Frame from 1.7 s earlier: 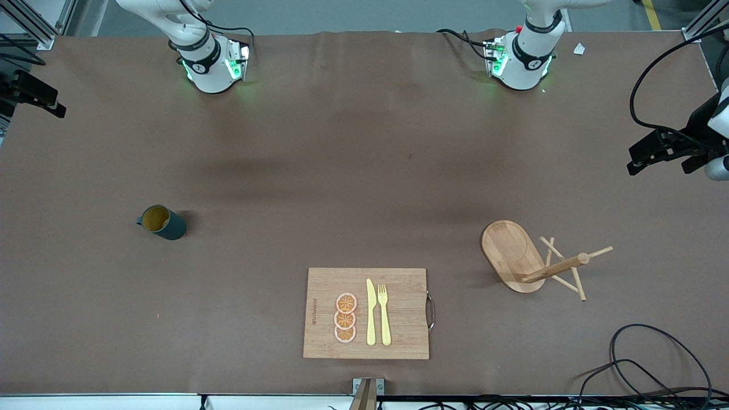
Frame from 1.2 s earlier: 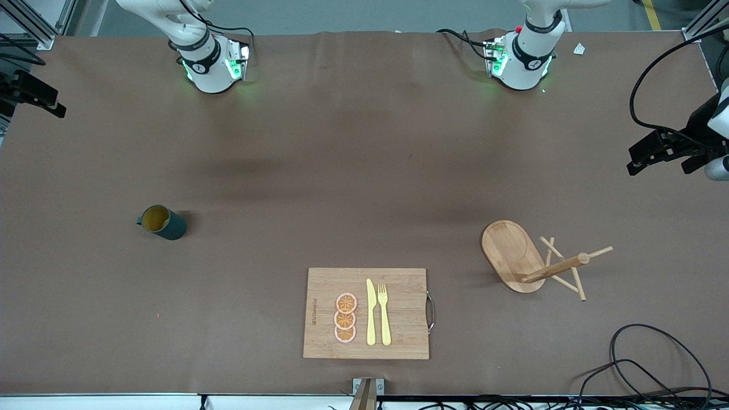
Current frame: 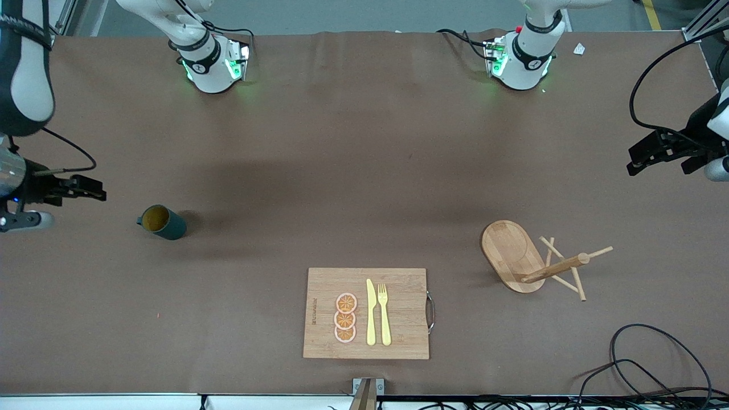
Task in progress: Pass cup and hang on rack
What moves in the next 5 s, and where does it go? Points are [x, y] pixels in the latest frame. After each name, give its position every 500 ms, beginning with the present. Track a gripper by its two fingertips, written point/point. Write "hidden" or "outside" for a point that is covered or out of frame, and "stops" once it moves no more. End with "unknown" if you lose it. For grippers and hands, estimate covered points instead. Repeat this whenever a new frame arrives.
dark teal mug: [163, 222] [163, 222] [163, 222] [163, 221] [163, 219] [181, 213] [242, 201] [303, 195] [334, 197] [364, 200] [370, 200]
robot's left gripper: [631, 172]/[682, 170] [631, 172]/[682, 170] [630, 173]/[680, 172] [629, 174]/[680, 173] [630, 175]/[680, 173] [632, 175]/[682, 173] [632, 175]/[682, 173] [630, 175]/[680, 173] [610, 177]/[658, 177] [589, 174]/[634, 172] [517, 177]/[558, 162]
robot's right gripper: [62, 201]/[102, 197] [107, 226]/[142, 216] [115, 235]/[145, 218] [134, 234]/[159, 217] [148, 229]/[153, 225] [153, 220]/[154, 220] [222, 204]/[224, 204] [305, 185]/[306, 185] [341, 193]/[342, 193] [356, 196]/[357, 197] [358, 195]/[359, 195]

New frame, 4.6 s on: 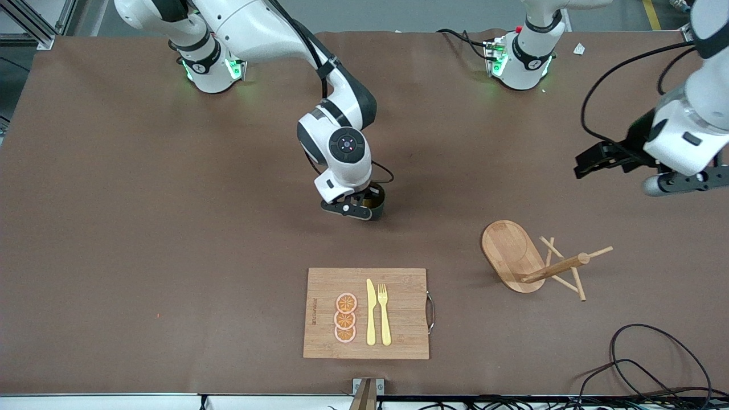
robot's left gripper: [579, 174]/[623, 169] [507, 178]/[548, 161] [464, 193]/[498, 171] [431, 193]/[462, 169] [417, 188]/[446, 163] [385, 181]/[411, 157] [358, 185]/[382, 164] [344, 191]/[368, 172] [347, 194]/[369, 176] [352, 199]/[374, 183] [356, 199]/[373, 186]
robot's right gripper: [357, 196]/[358, 196] [358, 195]/[360, 195] [353, 194]/[368, 198] [339, 194]/[369, 198] [276, 202]/[311, 203] [161, 205]/[200, 206] [69, 199]/[110, 197] [52, 190]/[93, 191] [44, 186]/[87, 187] [52, 183]/[95, 184] [49, 166]/[93, 165]

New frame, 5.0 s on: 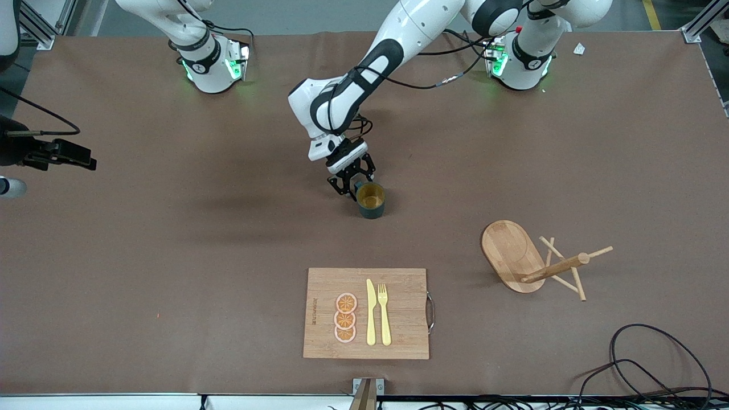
dark teal mug: [370, 200] [371, 201] [373, 206] [379, 212] [392, 217] [404, 222] [420, 227] [467, 222] [496, 217] [513, 214] [527, 213]
robot's left gripper: [356, 199]/[373, 187] [363, 196]/[368, 193] [360, 202]/[365, 198] [359, 204]/[364, 199] [370, 204]/[374, 198] [382, 209]/[386, 202] [400, 212]/[404, 204] [457, 207]/[459, 200] [496, 198]/[498, 192] [524, 192]/[525, 187] [528, 196]/[528, 191]
robot's right gripper: [48, 165]/[93, 165] [31, 151]/[77, 151] [24, 131]/[70, 132] [19, 124]/[66, 125] [20, 123]/[67, 124] [16, 116]/[63, 116] stops

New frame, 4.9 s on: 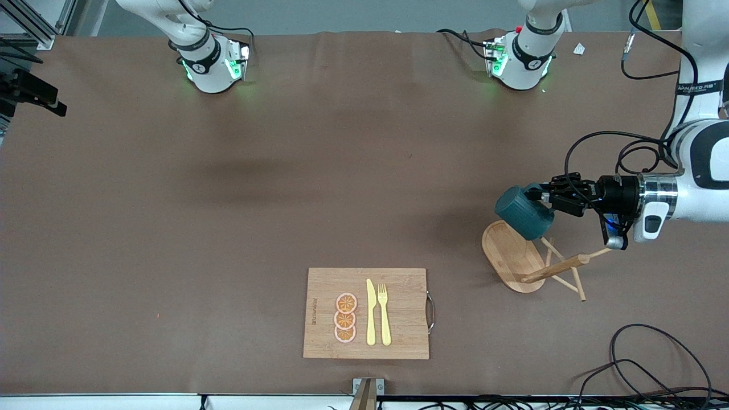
dark teal mug: [525, 212] [531, 218] [537, 224] [543, 230] [543, 233] [542, 238] [541, 242] stops
robot's left gripper: [529, 194]/[529, 189] [534, 200]/[533, 195] [545, 207]/[544, 202] [549, 212]/[548, 207] [552, 214]/[551, 210] [577, 230]/[570, 209] [598, 227]/[597, 205] [605, 212]/[623, 196] [605, 198]/[644, 194] [605, 192]/[648, 190] [604, 185]/[652, 183]

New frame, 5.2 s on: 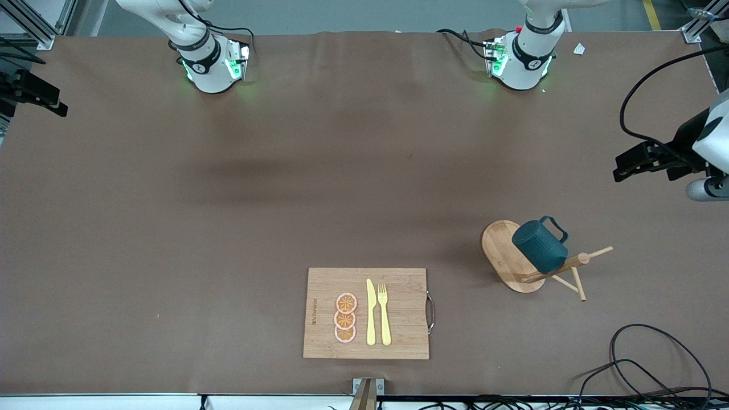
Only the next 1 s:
robot's left gripper: [617, 177]/[667, 176] [615, 168]/[665, 167] [613, 156]/[661, 154]

